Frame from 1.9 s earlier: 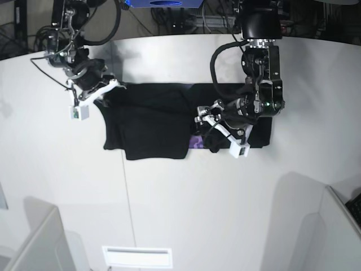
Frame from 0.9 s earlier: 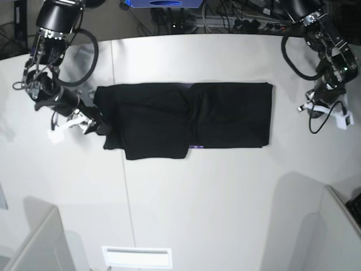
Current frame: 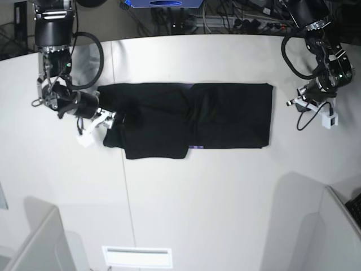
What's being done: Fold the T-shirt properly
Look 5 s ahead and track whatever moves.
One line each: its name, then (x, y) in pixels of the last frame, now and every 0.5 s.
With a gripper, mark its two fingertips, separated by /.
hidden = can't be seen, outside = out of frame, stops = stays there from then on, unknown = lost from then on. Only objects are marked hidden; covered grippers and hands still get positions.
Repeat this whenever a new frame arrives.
black T-shirt with orange and purple print: (183, 119) (182, 121) (182, 123) (192, 123) (204, 122) (209, 122) (212, 123) stops
robot's left gripper: (298, 111)/(298, 111) (260, 122)/(260, 122) (239, 126)/(239, 126) (240, 125)/(240, 125) (241, 124)/(241, 124) (255, 112)/(255, 112) (309, 93)/(309, 93) (313, 89)/(313, 89) (313, 89)/(313, 89) (312, 89)/(311, 89) (291, 118)/(283, 118)
robot's right gripper: (132, 126)/(118, 118) (122, 124)/(120, 123) (136, 141)/(134, 141) (181, 138)/(178, 138) (207, 130)/(204, 130) (227, 128)/(225, 128) (220, 131)/(218, 131) (231, 128)/(214, 127) (255, 123)/(235, 127) (263, 144)/(242, 154) (143, 139)/(143, 139)

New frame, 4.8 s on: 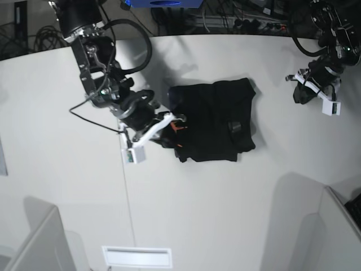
black T-shirt with orange and purple print: (212, 120) (212, 120) (212, 120) (206, 113) (186, 99) (178, 98) (174, 99) (174, 104) stops
robot's left gripper: (294, 102)/(294, 102) (269, 125)/(245, 127) (248, 131)/(229, 133) (229, 130)/(226, 129) (190, 127)/(188, 124) (175, 126)/(175, 122) (163, 126)/(163, 122) (159, 155)/(162, 125) (223, 177)/(223, 177) (276, 112)/(276, 111) (272, 32)/(272, 32)
robot's right gripper: (175, 151)/(175, 151) (133, 129)/(133, 129) (126, 123)/(126, 123) (84, 114)/(84, 114) (78, 109)/(78, 109) (84, 101)/(83, 101) (84, 96)/(84, 95) (85, 96)/(85, 95) (89, 101)/(89, 101) (88, 90)/(88, 90) (69, 50)/(69, 50)

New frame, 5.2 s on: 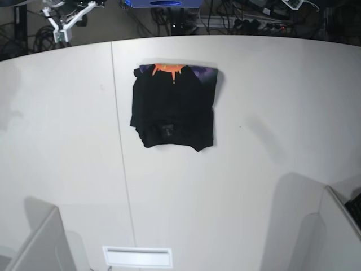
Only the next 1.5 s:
robot's left gripper: (271, 6)/(271, 5) outside outside (235, 1)/(235, 1)
robot's right gripper: (83, 29)/(83, 29) outside outside outside

